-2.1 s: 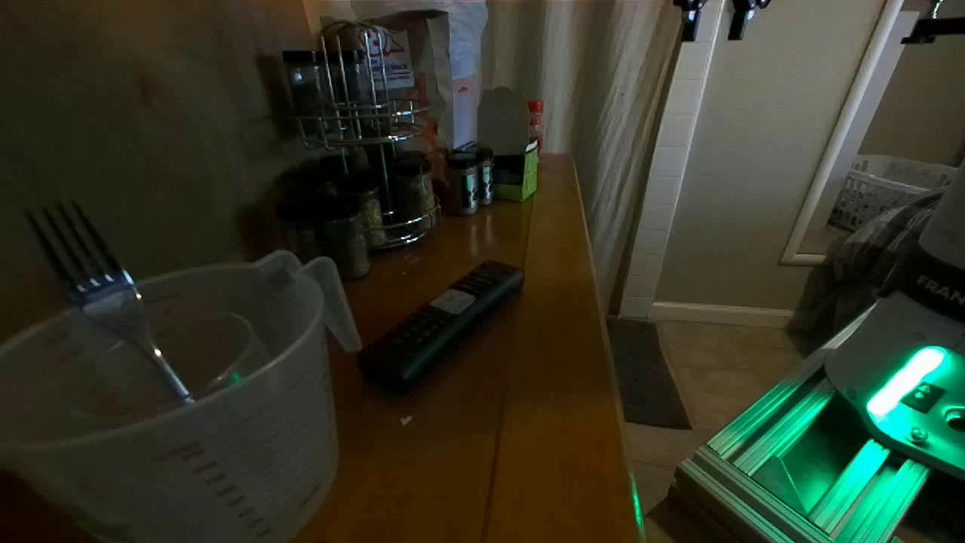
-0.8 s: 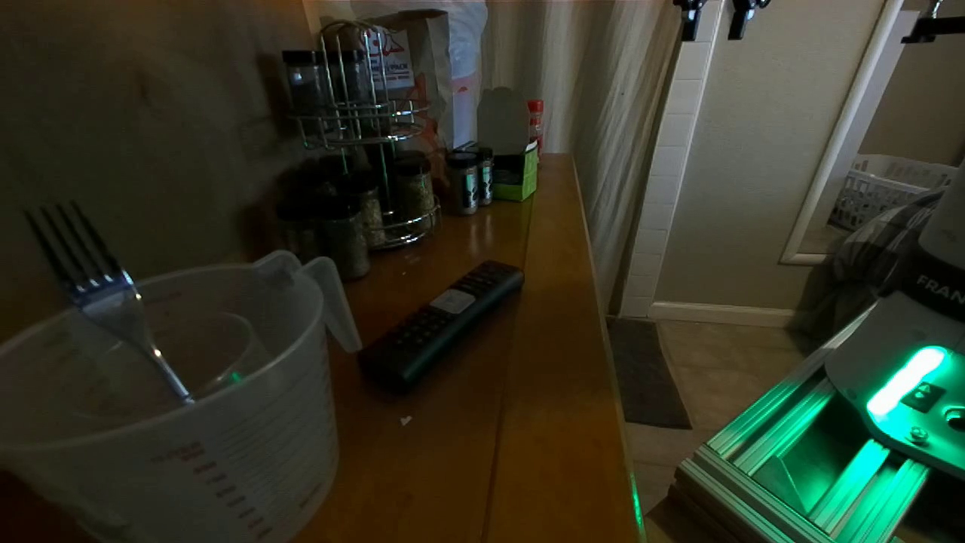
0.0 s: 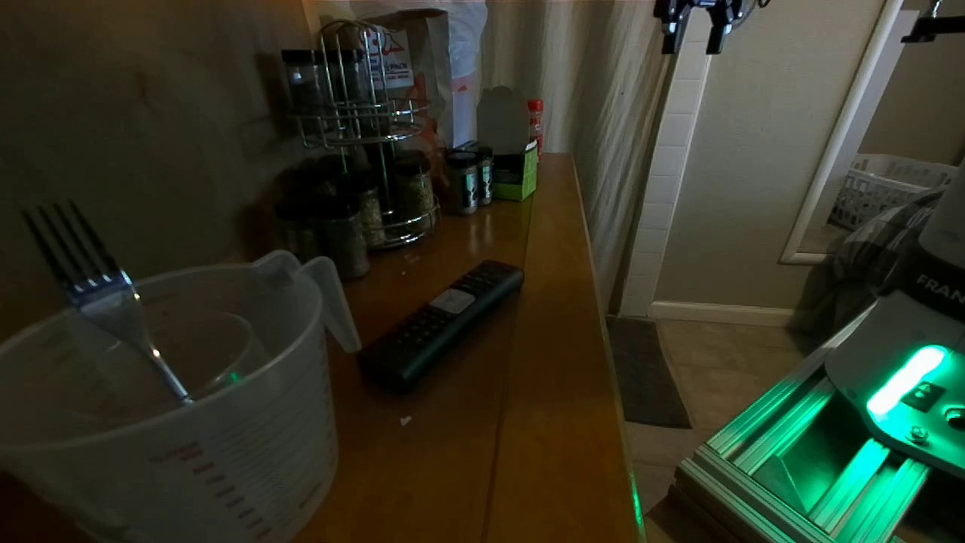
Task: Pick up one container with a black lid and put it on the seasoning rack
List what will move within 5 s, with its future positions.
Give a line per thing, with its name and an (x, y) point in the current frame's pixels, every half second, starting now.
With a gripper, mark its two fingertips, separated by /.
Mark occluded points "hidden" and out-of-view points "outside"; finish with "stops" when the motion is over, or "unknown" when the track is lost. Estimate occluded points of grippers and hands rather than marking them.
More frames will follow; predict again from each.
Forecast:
gripper: (714, 51)/(672, 53) (642, 104)/(607, 104) (597, 113)/(564, 111) (577, 116)/(537, 114) (496, 168)/(431, 167) (457, 201)/(386, 206) (439, 196)/(378, 210) (395, 193)/(335, 215) (373, 190)/(315, 218) (371, 193)/(313, 219) (379, 196)/(317, 221)

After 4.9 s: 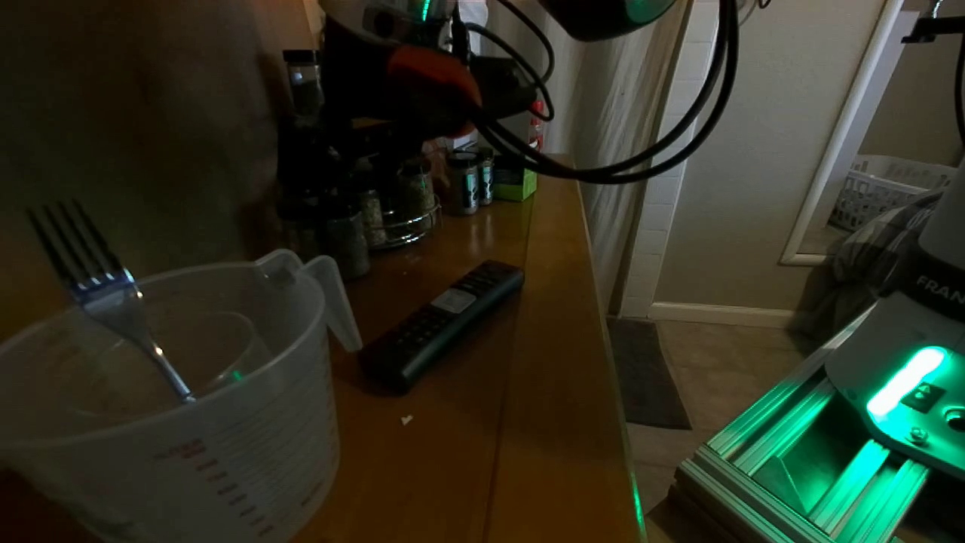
spice jar with black lid: (344, 238) (344, 238) (341, 241) (337, 244) (349, 265) (381, 275) (411, 204) (398, 173) (420, 109) (442, 44) (460, 2)
gripper: (377, 194)/(315, 220) (377, 208)/(324, 229) (361, 214)/(313, 232) (349, 221)/(314, 234) (338, 246)/(299, 262) (402, 257)/(358, 275) (424, 161)/(383, 173) (402, 161)/(358, 172) (403, 163)/(360, 175) (397, 71)/(347, 75) outside

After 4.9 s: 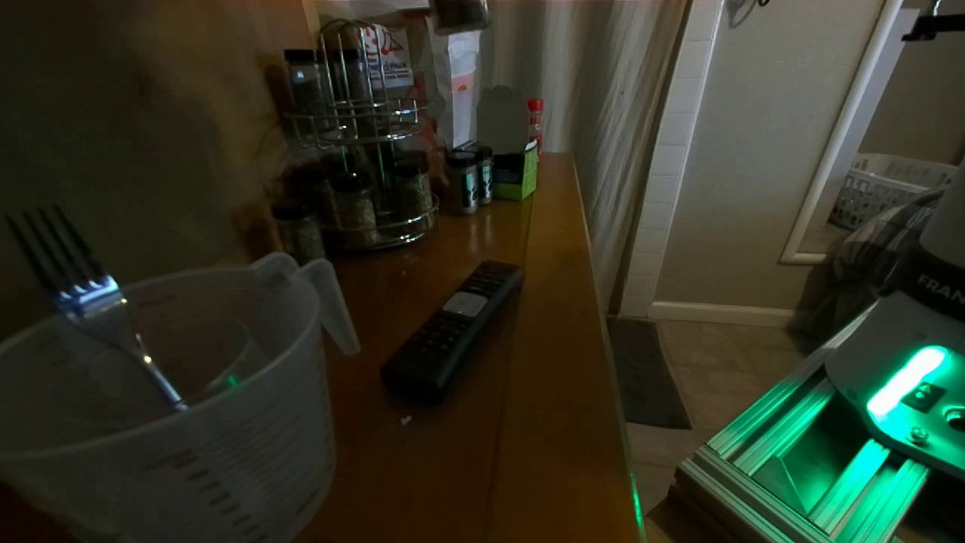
spice jar with black lid: (460, 2) hidden (419, 9) (430, 5) (432, 7) (421, 17) (411, 30) (403, 51) (396, 59) (393, 62) (394, 70)
gripper: outside outside outside outside outside outside (406, 4)/(398, 3) (400, 34)/(391, 35) (394, 40)/(384, 43) (387, 45)/(378, 47) (388, 54)/(379, 57)

